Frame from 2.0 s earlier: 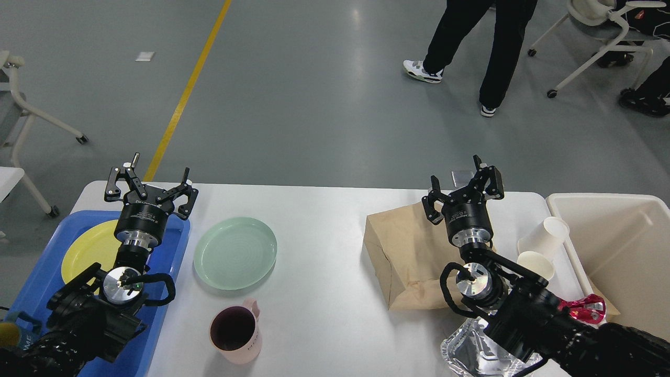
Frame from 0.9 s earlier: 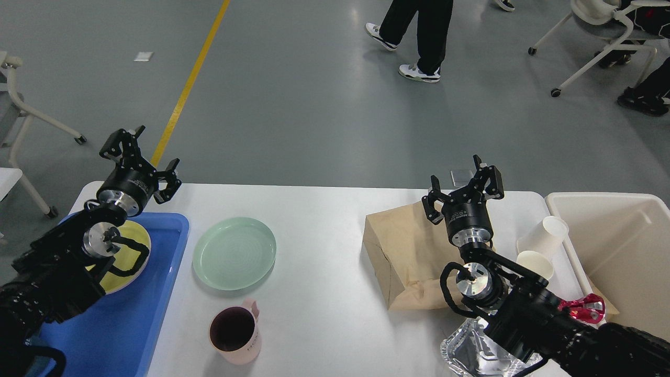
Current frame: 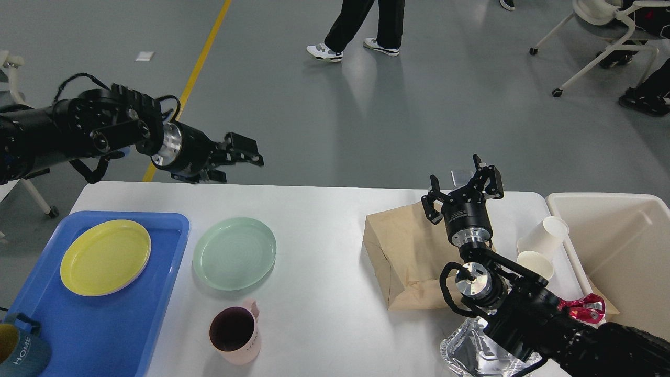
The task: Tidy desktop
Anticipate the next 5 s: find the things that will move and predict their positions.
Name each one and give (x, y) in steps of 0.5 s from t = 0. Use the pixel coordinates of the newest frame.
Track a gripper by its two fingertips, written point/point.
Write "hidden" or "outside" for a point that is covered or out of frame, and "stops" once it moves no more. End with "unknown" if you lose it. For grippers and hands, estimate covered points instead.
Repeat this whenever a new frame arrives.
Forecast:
robot's left gripper: (263, 158)/(229, 173) (288, 222)/(249, 229) (289, 223)/(250, 229) (289, 225)/(250, 232) (285, 233)/(246, 241) (263, 296)/(218, 305) (236, 328)/(187, 333) (235, 320)/(189, 321) (237, 327)/(192, 328) (237, 331)/(198, 331) (230, 341)/(205, 341)

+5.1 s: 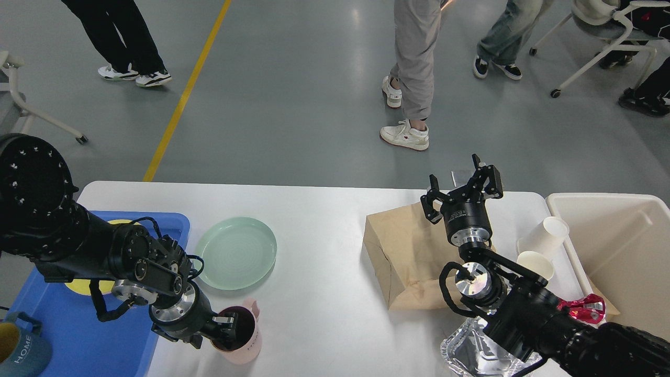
pink mug: (237, 333) (233, 335) (224, 326) (168, 309) (108, 336) (94, 346) (90, 347) stops
robot's left gripper: (229, 341)/(206, 341) (218, 336)/(218, 336) (215, 329)/(215, 329) (146, 309)/(146, 309) (79, 346)/(79, 346) (78, 346)/(64, 347) (95, 334)/(41, 343) (126, 259)/(77, 280) (194, 251)/(163, 280) (211, 267)/(187, 295) (211, 274)/(199, 288)

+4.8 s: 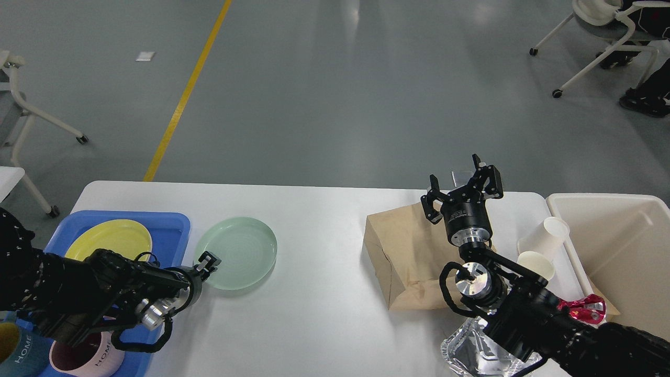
light green plate: (236, 253) (236, 253) (235, 254) (241, 259) (187, 225) (117, 228) (84, 245) (102, 247) (107, 253) stops
robot's left gripper: (208, 268)/(189, 290) (212, 277)/(204, 286) (210, 284)/(208, 286) (209, 287)/(209, 287) (159, 247)/(159, 247) (50, 245)/(50, 245) (20, 259)/(20, 259) (57, 264)/(55, 266) (68, 255)/(38, 273) (79, 243)/(38, 273) (100, 207)/(74, 244)

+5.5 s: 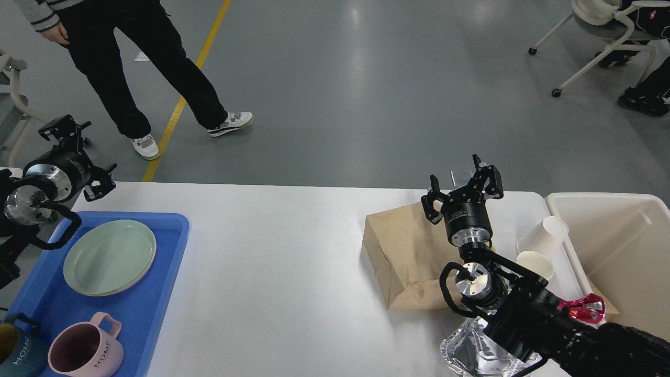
robot's left gripper: (87, 123)/(112, 161) (104, 116)/(138, 146) (144, 137)/(180, 162) stops
robot's right gripper: (472, 154)/(434, 173) (472, 154)/(434, 173) (472, 154)/(434, 173) (472, 154)/(434, 173) (468, 152)/(430, 172) (488, 18)/(458, 55) (406, 29)/(427, 59) (379, 201)/(427, 214) (383, 218)/(429, 219) (371, 223)/(415, 224) (345, 226)/(390, 228)

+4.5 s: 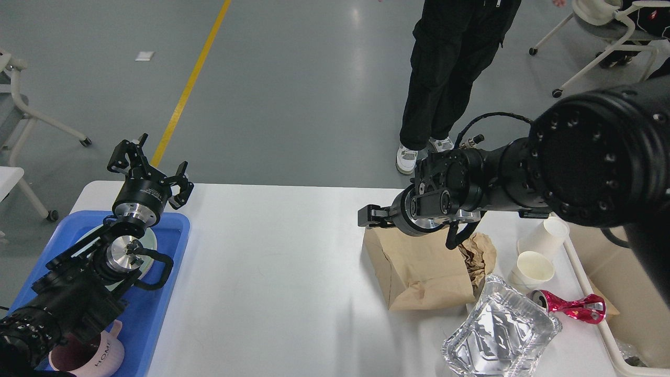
brown paper bag: (418, 256) (418, 256) (418, 256) (421, 260) (422, 268) (398, 246) (379, 208) (574, 193) (648, 232) (605, 279) (604, 280)
robot's right gripper: (371, 224)/(415, 225) (344, 226)/(389, 228) (351, 242)/(395, 244) (386, 262)/(426, 262) (408, 282)/(408, 282) (384, 246)/(384, 246) (387, 198)/(387, 198) (606, 175)/(606, 175) (627, 225)/outside (620, 191)/(666, 210) (501, 147)/(541, 165)

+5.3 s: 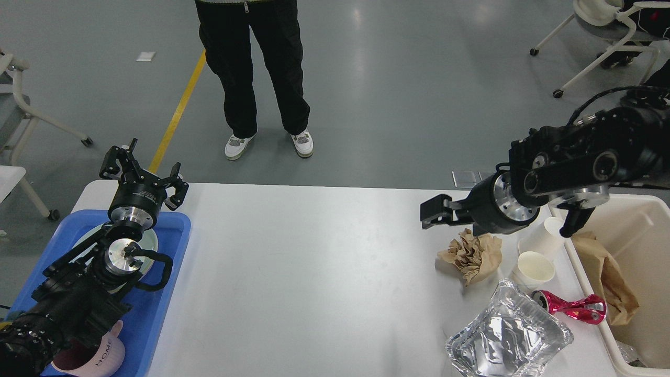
white paper cup: (532, 272) (532, 272) (532, 272) (531, 271) (537, 269) (549, 241) (592, 216) (644, 210) hidden hidden hidden
robot's right gripper: (425, 226)/(472, 231) (510, 230)/(555, 239) (533, 263)/(577, 277) (560, 279)/(562, 279) (557, 277)/(557, 277) (554, 230)/(554, 230) (511, 198)/(511, 198) outside (634, 249)/outside (580, 155)/(621, 175) (418, 200)/(460, 211)

